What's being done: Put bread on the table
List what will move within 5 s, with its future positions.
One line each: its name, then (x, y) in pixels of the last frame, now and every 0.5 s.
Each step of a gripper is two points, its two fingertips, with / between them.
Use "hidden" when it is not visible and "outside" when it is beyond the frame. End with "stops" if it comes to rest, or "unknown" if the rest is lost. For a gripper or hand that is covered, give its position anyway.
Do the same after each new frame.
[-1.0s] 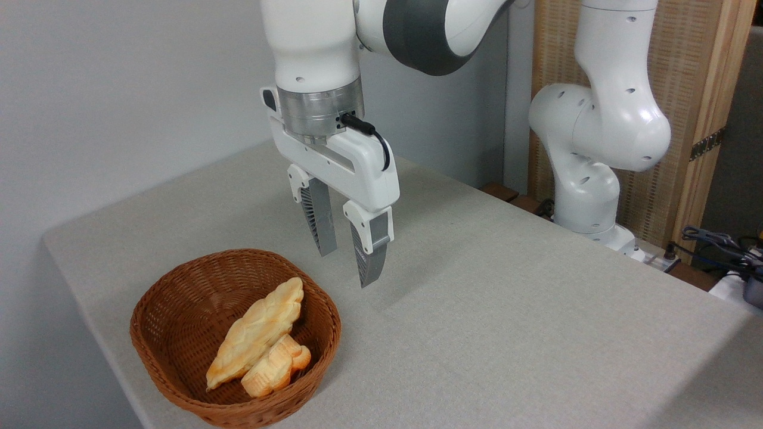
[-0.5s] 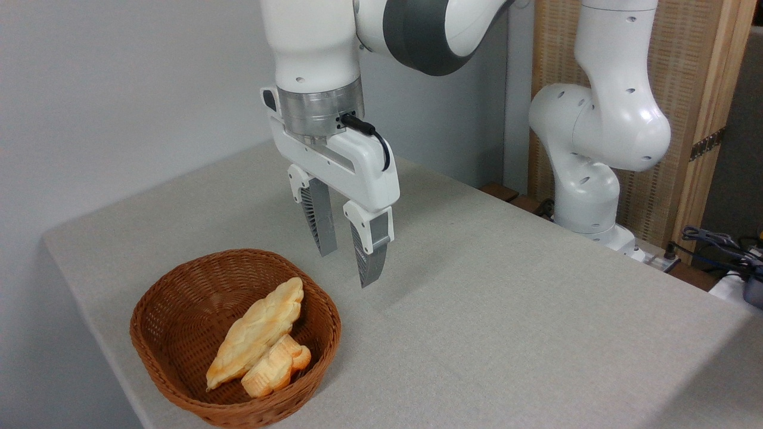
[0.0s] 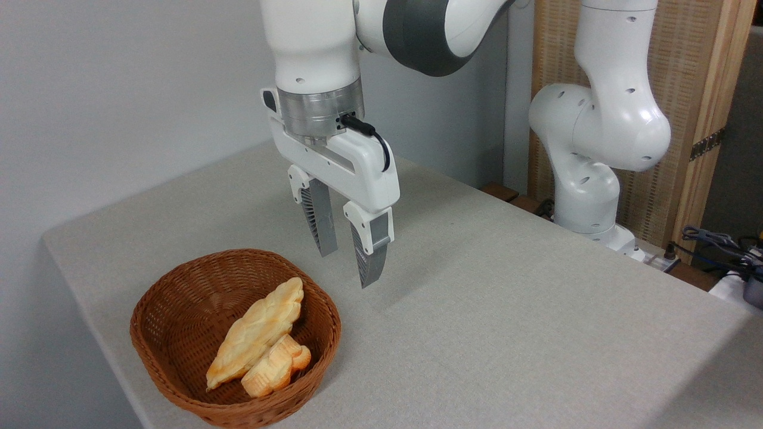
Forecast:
robot gripper: (328, 253)/(368, 285) (328, 254)/(370, 286) (313, 258)/(354, 291) (297, 279)/(336, 313) (279, 311)/(316, 346) (265, 338)/(299, 373) (269, 346)/(296, 374) (272, 352)/(294, 373) (273, 351)/(292, 369) (273, 349)/(290, 365) (277, 332)/(292, 348)

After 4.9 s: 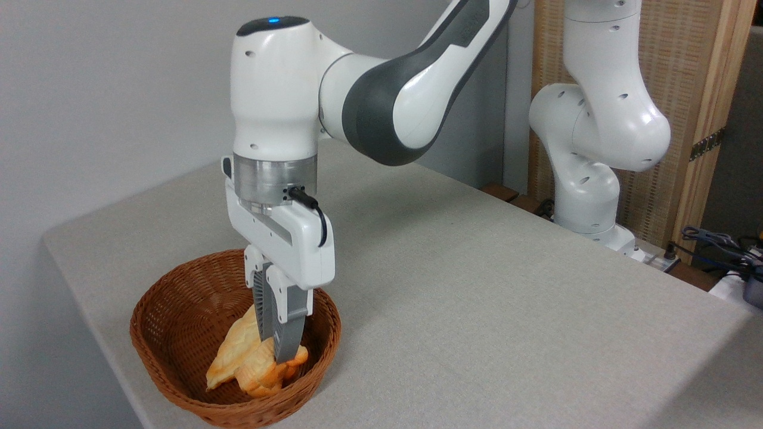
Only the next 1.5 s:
small orange croissant-shaped bread: (269, 365) (307, 302) (363, 276) (375, 319)
robot gripper: (269, 346)/(285, 361) (307, 280)/(323, 294) (359, 258)/(374, 271) (358, 253)/(390, 280)

